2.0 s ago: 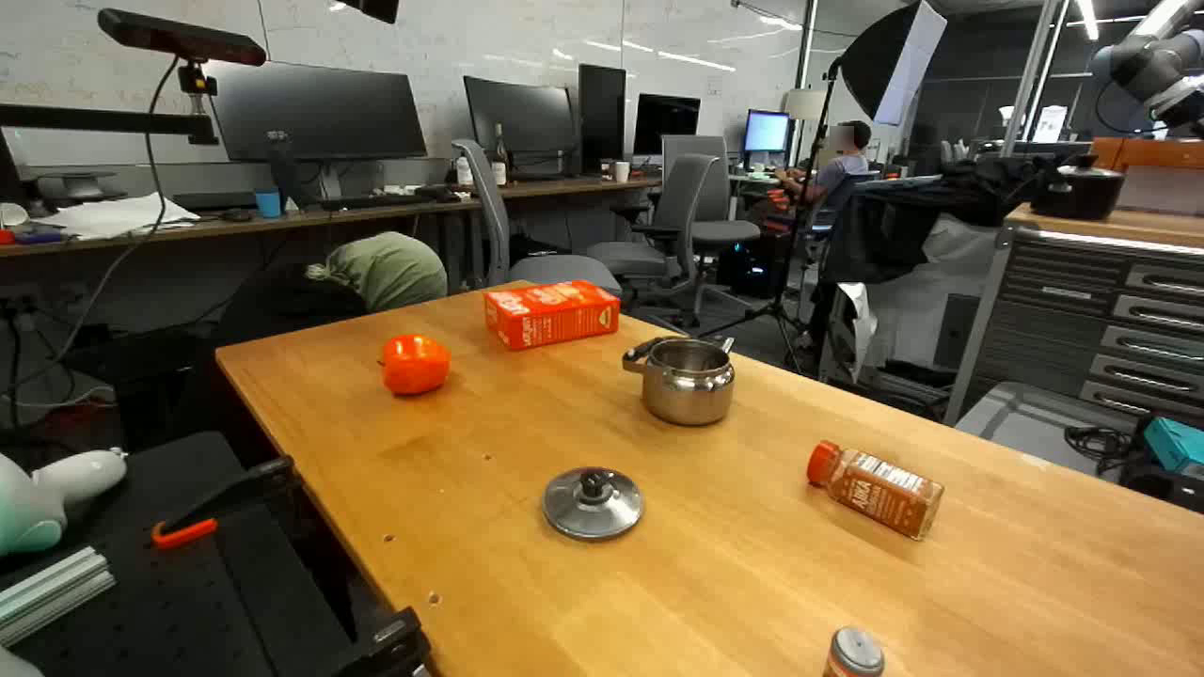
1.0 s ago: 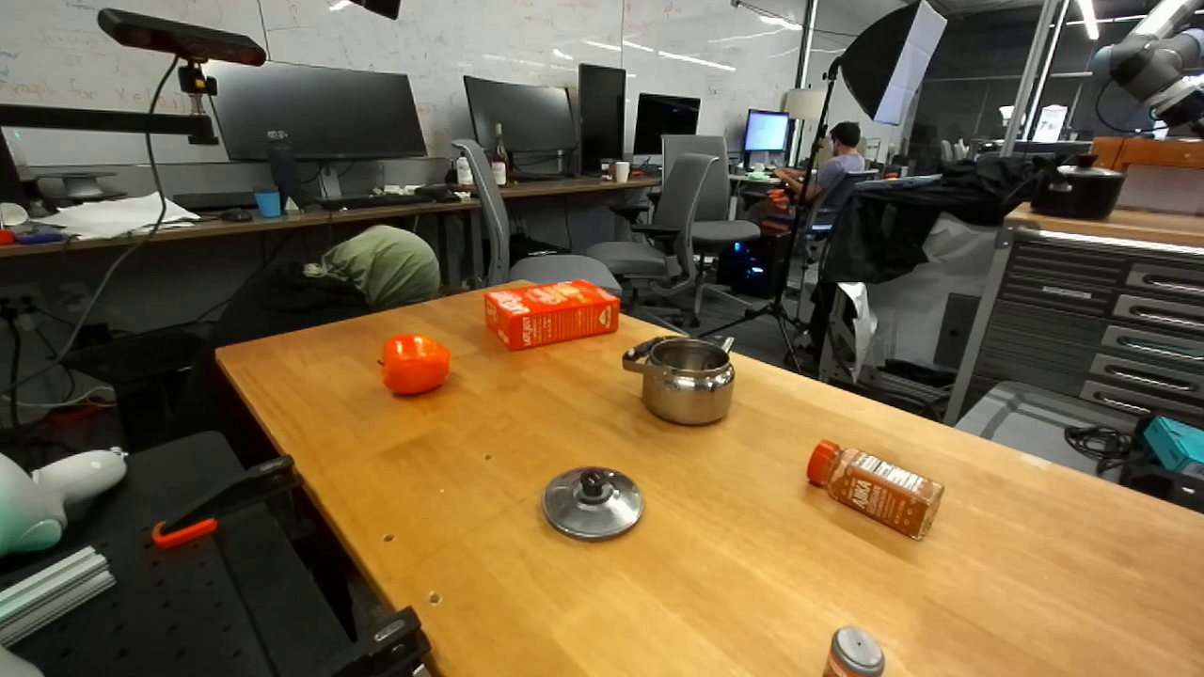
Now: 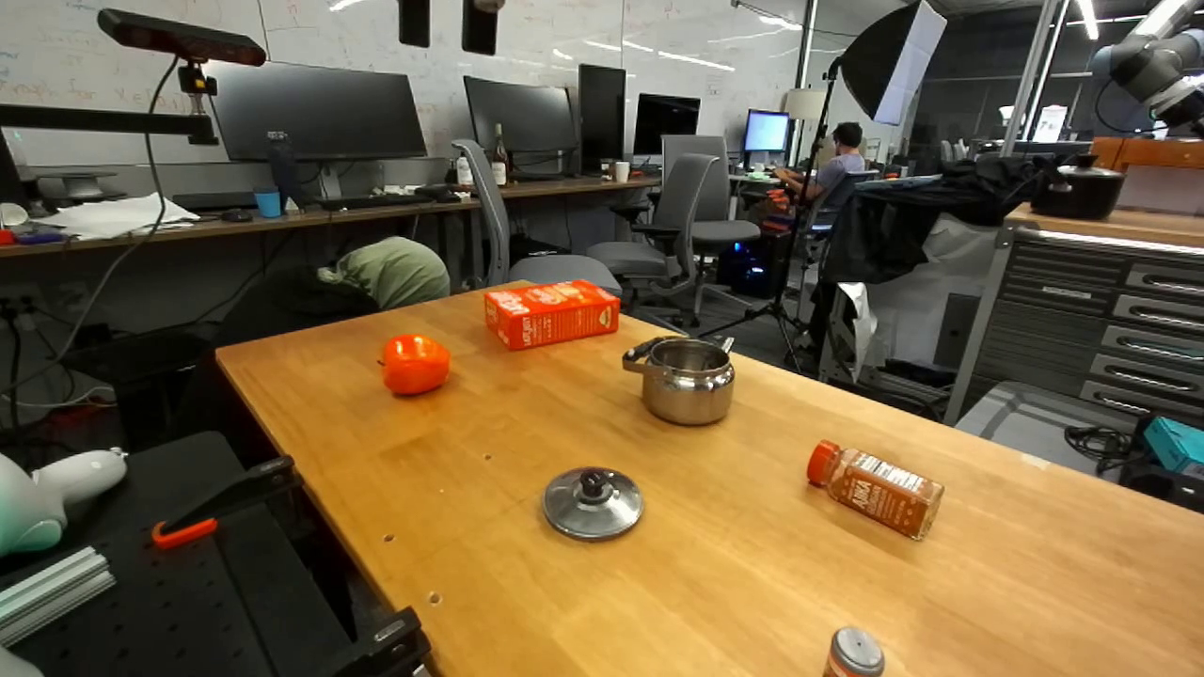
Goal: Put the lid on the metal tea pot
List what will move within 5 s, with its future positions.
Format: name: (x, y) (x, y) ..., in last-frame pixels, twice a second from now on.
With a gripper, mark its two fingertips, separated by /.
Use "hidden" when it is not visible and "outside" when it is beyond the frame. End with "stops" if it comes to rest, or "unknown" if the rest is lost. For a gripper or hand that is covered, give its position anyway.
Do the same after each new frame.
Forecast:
gripper: (479, 50)/(418, 45) (524, 90)/(456, 77) (548, 196)/(485, 172) (582, 275)/(522, 243) (605, 323)/(547, 284) (620, 367)/(562, 320) (624, 400)/(569, 349) (625, 418)/(571, 364) (625, 452)/(571, 395) (628, 485)/(573, 429) (608, 484)/(553, 434)

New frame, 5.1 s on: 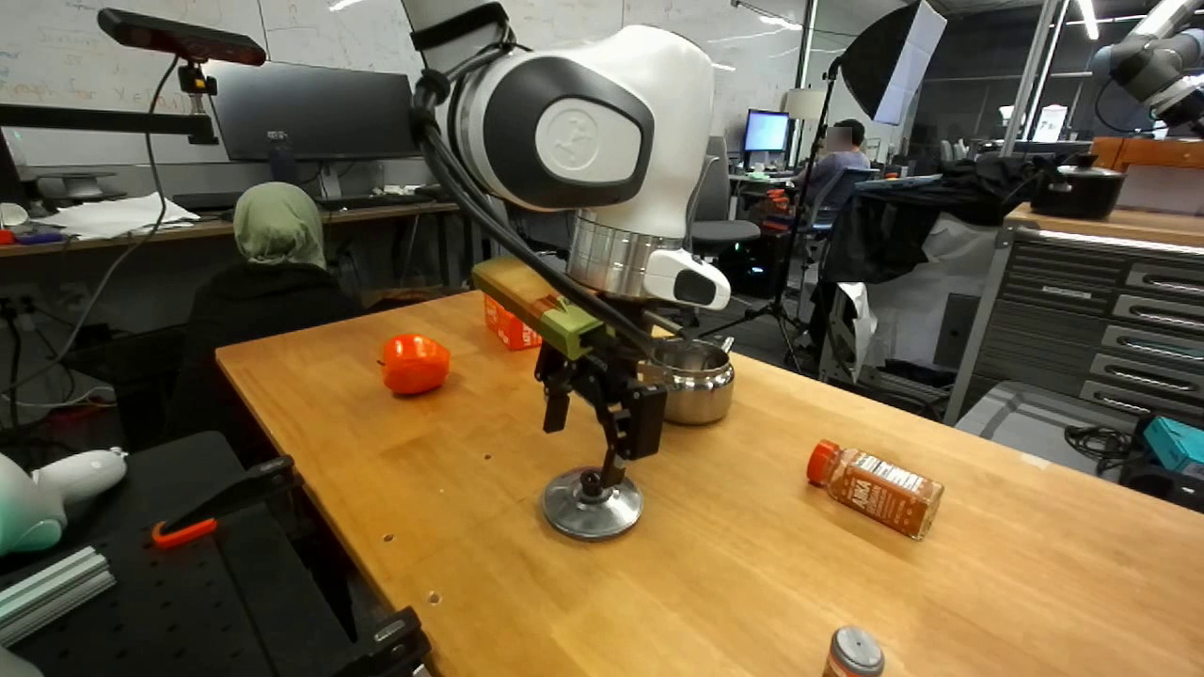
metal lid with black knob: (593, 502) (593, 502) (593, 502) (593, 500) (594, 487) (596, 475) (600, 437) (611, 395) (617, 363) (627, 324) (643, 300)
gripper: (608, 484)/(554, 434) (618, 490)/(561, 441) (613, 501)/(567, 461) (598, 496)/(581, 481) (603, 494)/(585, 479) (603, 471)/(586, 457) (604, 433)/(587, 420) (617, 390)/(601, 378) (621, 362)/(606, 350) (634, 318)/(620, 307) (645, 294)/(634, 284)

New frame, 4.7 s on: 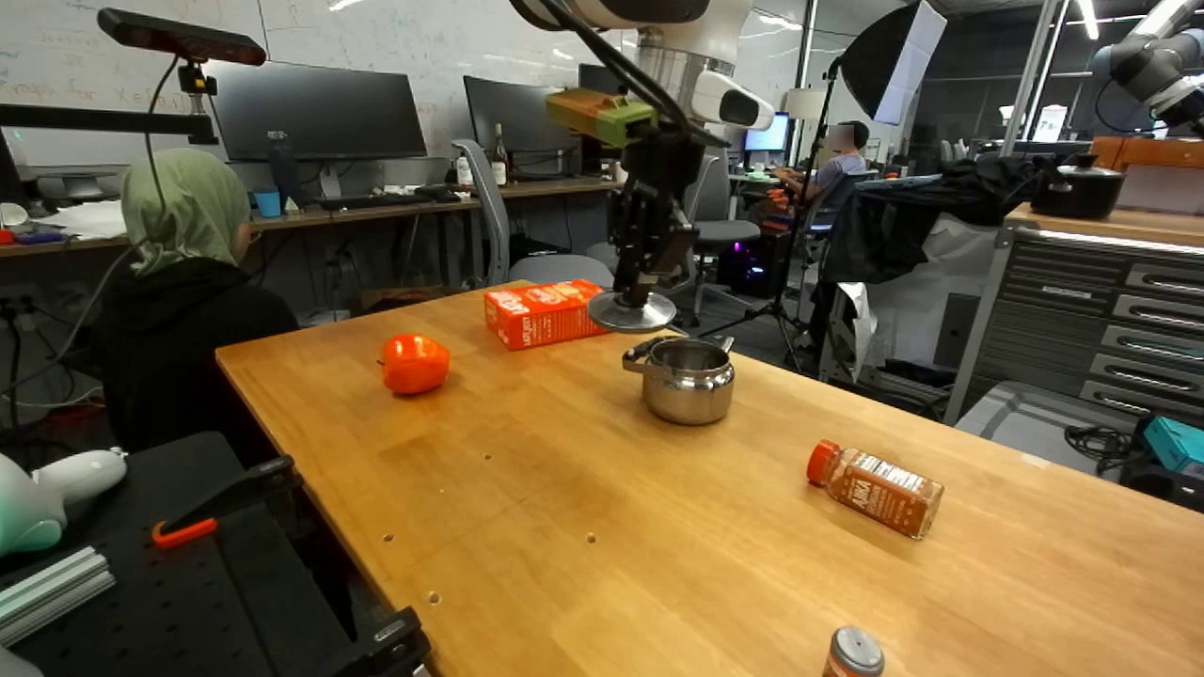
metal lid with black knob: (632, 308) (648, 297) (664, 297) (683, 314) (691, 330) (690, 348) (689, 353) (690, 362) stops
gripper: (636, 305)/(623, 295) (651, 293)/(640, 283) (668, 294)/(658, 284) (688, 311)/(679, 300) (693, 327)/(684, 316) (693, 348)/(684, 337) (692, 351)/(684, 340) (694, 362)/(685, 352) (696, 368)/(680, 352) (683, 334)/(653, 308) (660, 263)/(622, 250)

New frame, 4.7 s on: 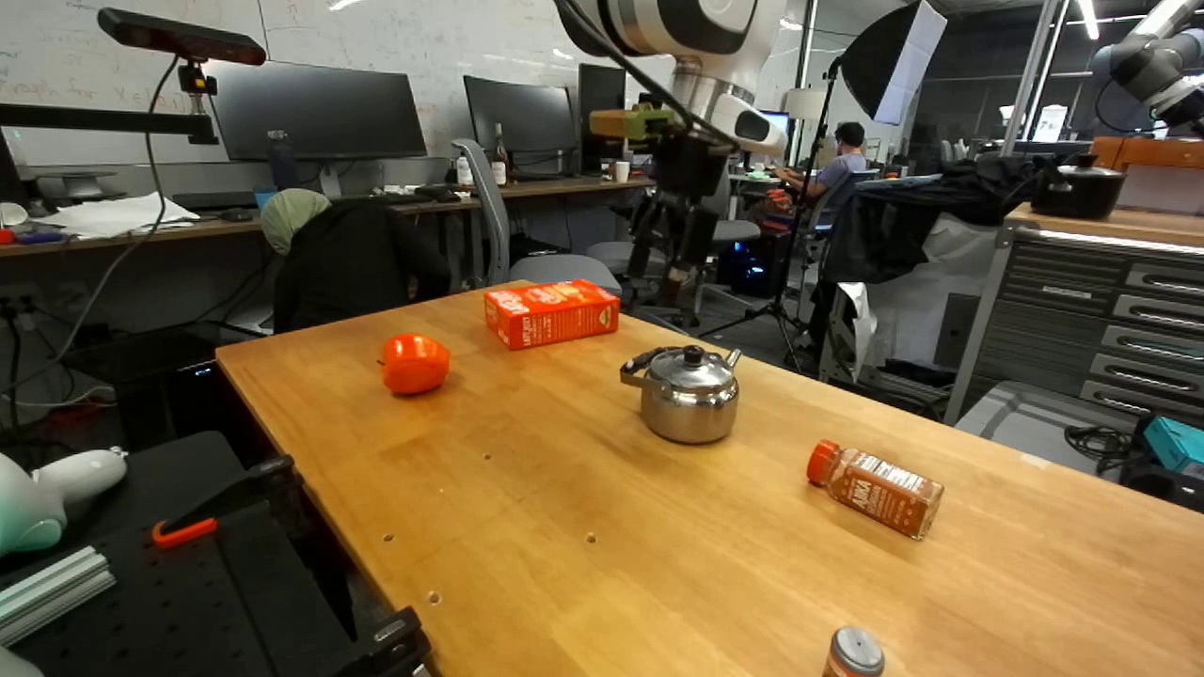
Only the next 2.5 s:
gripper: (666, 301)/(636, 280) (665, 233)/(617, 230) (643, 190)/(582, 193) (625, 158)/(559, 152) (605, 147)/(539, 131) (604, 148)/(538, 131)

